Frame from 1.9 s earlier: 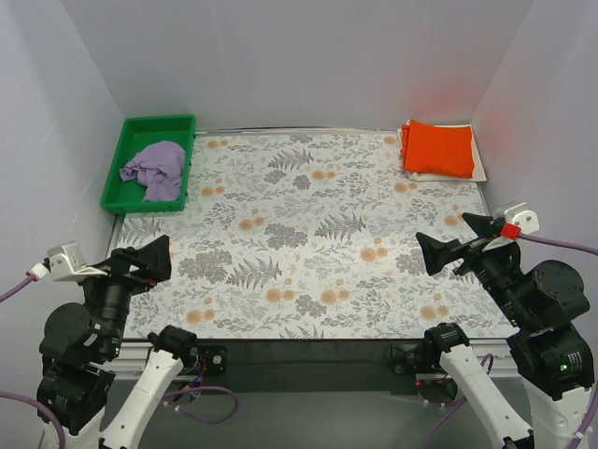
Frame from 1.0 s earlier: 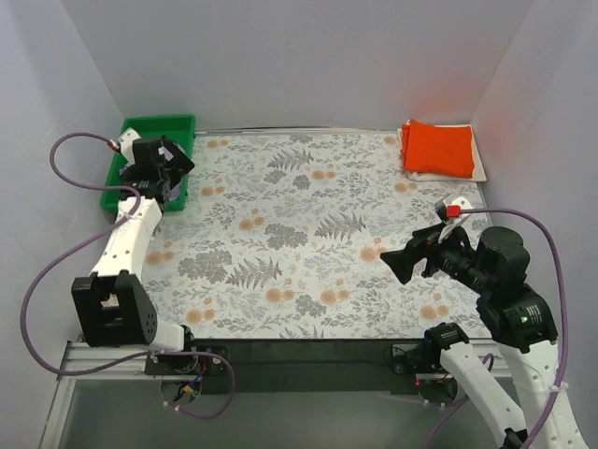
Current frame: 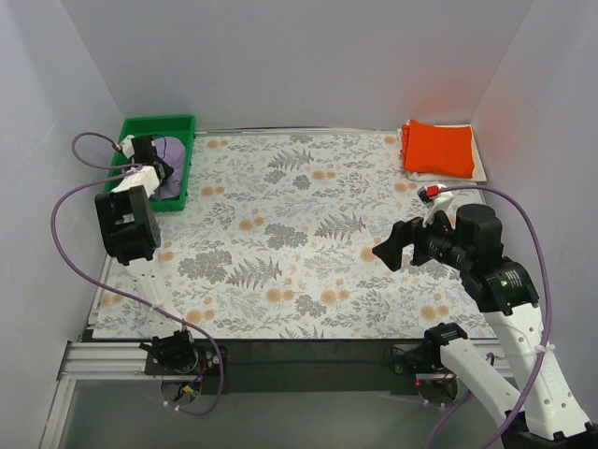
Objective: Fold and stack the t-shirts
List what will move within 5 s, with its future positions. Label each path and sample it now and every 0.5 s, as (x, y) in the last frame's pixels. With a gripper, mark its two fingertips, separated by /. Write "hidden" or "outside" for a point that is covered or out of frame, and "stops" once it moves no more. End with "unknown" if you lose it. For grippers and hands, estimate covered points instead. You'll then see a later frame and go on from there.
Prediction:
purple t-shirt: (159, 168) (165, 160) (290, 197) (321, 242) (322, 252) (322, 253) (322, 254) (322, 255) (320, 254) stops
robot's left gripper: (166, 177)/(167, 170) (172, 137)/(172, 136) (267, 156)/(268, 155) (244, 248)/(256, 220) (240, 261)/(255, 234) (242, 263)/(256, 239) (246, 272)/(259, 253) (253, 264)/(253, 264) (225, 175)/(225, 175) (202, 144)/(202, 144) (214, 259)/(221, 236)
robot's right gripper: (374, 245)/(401, 233) (374, 244)/(401, 231) (370, 252)/(394, 234) (362, 262)/(385, 249) (337, 268)/(360, 263) (322, 266)/(333, 263) (336, 261)/(336, 261) (340, 267)/(340, 267) (380, 214)/(380, 214) (410, 170)/(410, 170) (379, 269)/(403, 267)

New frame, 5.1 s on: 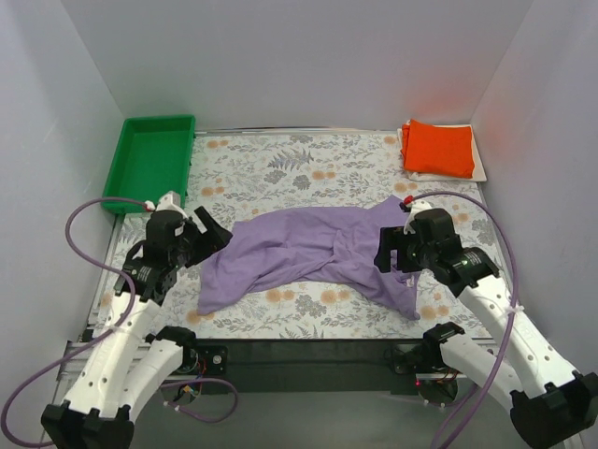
purple t-shirt: (317, 253) (317, 253) (317, 250) (320, 240) (320, 240) (320, 240) (320, 240) (320, 240) (326, 235) stops
robot's left gripper: (220, 250)/(227, 227) (225, 272)/(231, 255) (229, 270)/(233, 256) (219, 245)/(222, 233) (206, 274)/(208, 265) (207, 274)/(209, 267) (207, 272)/(207, 272) stops
robot's right gripper: (377, 259)/(401, 256) (376, 273)/(397, 271) (382, 266)/(402, 267) (383, 228)/(404, 230) (380, 249)/(400, 249) (377, 247)/(398, 247) (373, 235)/(394, 234) (376, 236)/(394, 234) (397, 220)/(397, 220) (401, 203)/(416, 204) (382, 217)/(394, 218)

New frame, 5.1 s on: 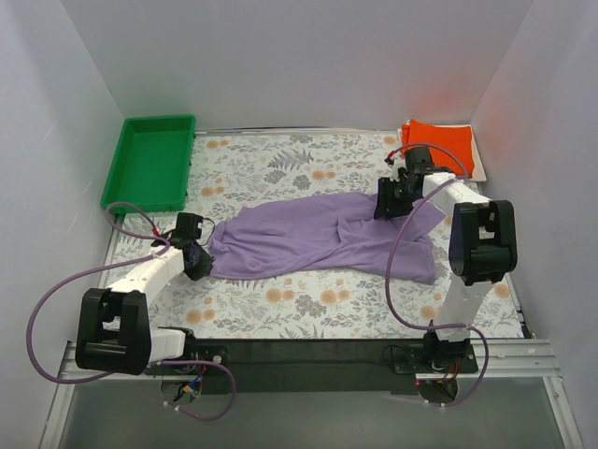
purple t-shirt: (326, 235) (325, 235) (324, 235) (323, 235) (323, 235) (326, 233) (329, 178) (322, 194) (312, 234) (304, 272) (301, 270)
robot's left gripper: (210, 270)/(210, 270) (211, 270)/(211, 270) (212, 275)/(213, 272) (212, 279)/(216, 263) (214, 282)/(217, 269) (214, 267)/(214, 267) (190, 115)/(190, 115) (80, 104)/(80, 104) (81, 107)/(81, 107) (205, 163)/(205, 163) (210, 187)/(210, 187)
robot's right gripper: (375, 216)/(385, 216) (379, 214)/(379, 214) (388, 236)/(388, 236) (385, 253)/(385, 253) (385, 259)/(385, 259) (392, 246)/(392, 246) (450, 120)/(450, 120) (555, 90)/(555, 90) (568, 76)/(568, 76) (407, 144)/(407, 144) (390, 157)/(390, 157)

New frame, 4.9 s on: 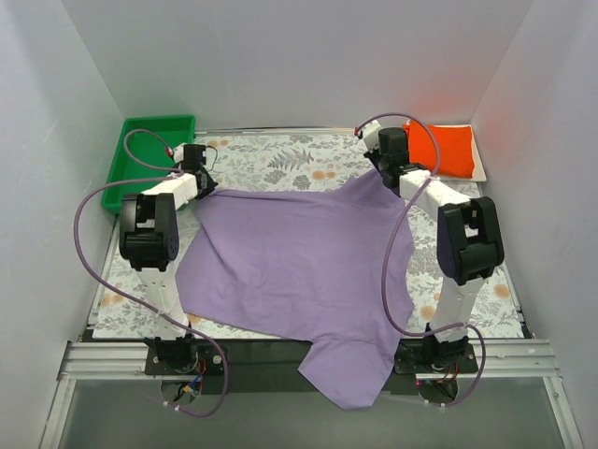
purple t-shirt: (302, 272) (300, 259) (299, 252) (298, 253) (297, 256) (296, 258) (295, 260) stops
robot's left gripper: (210, 188)/(210, 188) (208, 159)/(208, 159) (212, 167)/(212, 167) (210, 171)/(210, 171) (201, 173)/(201, 173) (200, 183)/(200, 183) (201, 191)/(201, 191) (202, 202)/(202, 202) (202, 204)/(202, 204) (200, 219)/(200, 218) (194, 210)/(196, 203)
robot's right gripper: (390, 158)/(390, 158) (394, 138)/(394, 138) (397, 142)/(397, 142) (398, 149)/(398, 149) (400, 170)/(400, 170) (402, 175)/(402, 175) (401, 193)/(401, 193) (400, 215)/(400, 215) (399, 220)/(399, 220) (384, 244)/(395, 240) (404, 221)/(418, 224)

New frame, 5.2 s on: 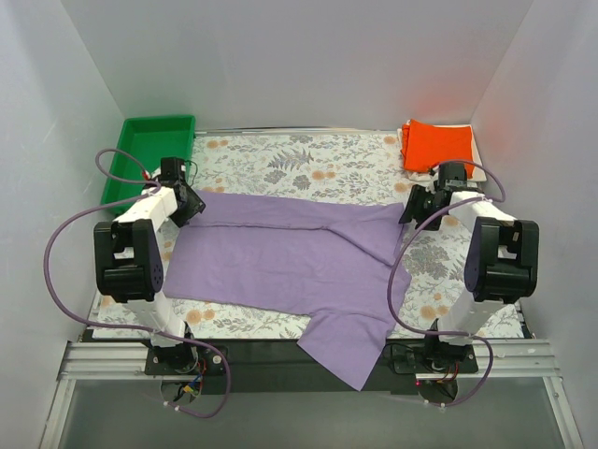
robot's left gripper: (195, 220)/(198, 209) (196, 223)/(199, 215) (197, 222)/(199, 214) (197, 222)/(199, 215) (200, 218)/(200, 217) (196, 216)/(196, 216) (195, 217)/(195, 217) (194, 216)/(194, 216) (192, 212)/(192, 212) (192, 220)/(194, 214) (195, 204)/(199, 189)
robot's right gripper: (402, 221)/(415, 225) (399, 223)/(409, 227) (408, 226)/(408, 226) (415, 225)/(415, 225) (415, 225)/(415, 225) (416, 225)/(416, 225) (416, 225)/(416, 225) (417, 225)/(417, 225) (417, 225)/(417, 225) (417, 223)/(423, 225) (413, 198)/(422, 201)

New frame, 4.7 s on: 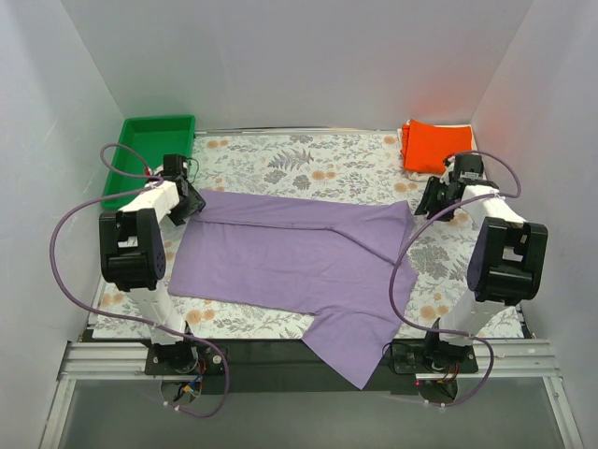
robot's left gripper: (193, 221)/(197, 208) (203, 192)/(208, 177) (217, 196)/(222, 183) (216, 193)/(220, 181) (216, 193)/(222, 178) (215, 184)/(223, 163) (198, 228)/(210, 200) (205, 258)/(216, 231) (206, 255)/(217, 227) stops
robot's right gripper: (417, 212)/(426, 216) (406, 194)/(415, 198) (402, 199)/(407, 202) (413, 205)/(413, 205) (412, 202)/(417, 205) (374, 195)/(385, 196) (363, 214)/(371, 214) (356, 219)/(363, 219) (353, 221)/(353, 221) (350, 229)/(350, 229) (329, 257)/(335, 256)

